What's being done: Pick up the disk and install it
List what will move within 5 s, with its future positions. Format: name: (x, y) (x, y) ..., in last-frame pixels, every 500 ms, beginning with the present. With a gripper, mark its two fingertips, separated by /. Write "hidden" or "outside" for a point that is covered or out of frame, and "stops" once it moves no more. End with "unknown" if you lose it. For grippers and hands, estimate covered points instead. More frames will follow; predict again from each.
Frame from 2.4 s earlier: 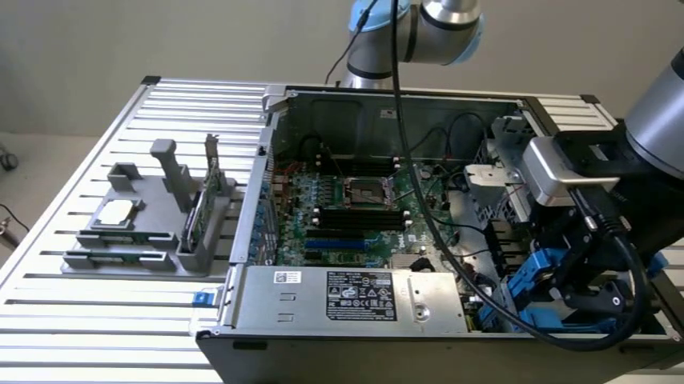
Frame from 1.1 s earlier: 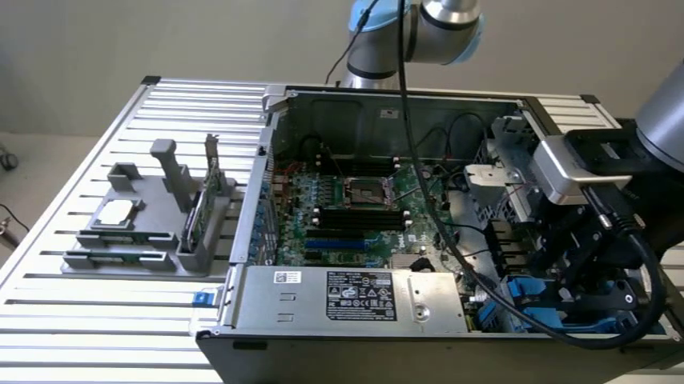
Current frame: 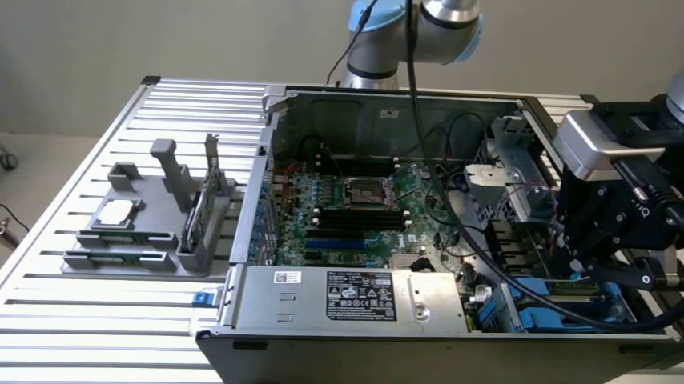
gripper: (553, 270)/(557, 278) (555, 272)/(556, 275) (555, 272)/(556, 275) (555, 272)/(556, 275) (556, 269)/(557, 272) (567, 262)/(569, 265) (575, 256)/(576, 259) (577, 254)/(579, 257) stops

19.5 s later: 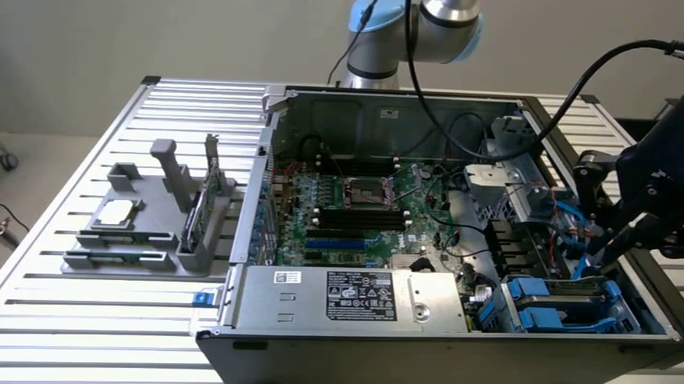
gripper: (602, 259)/(590, 253) (603, 263)/(591, 256) (600, 267)/(588, 260) (600, 269)/(589, 261) (597, 266)/(586, 259) (600, 268)/(589, 260) (606, 276)/(595, 269) (609, 283)/(598, 275) (607, 283)/(596, 275) stops

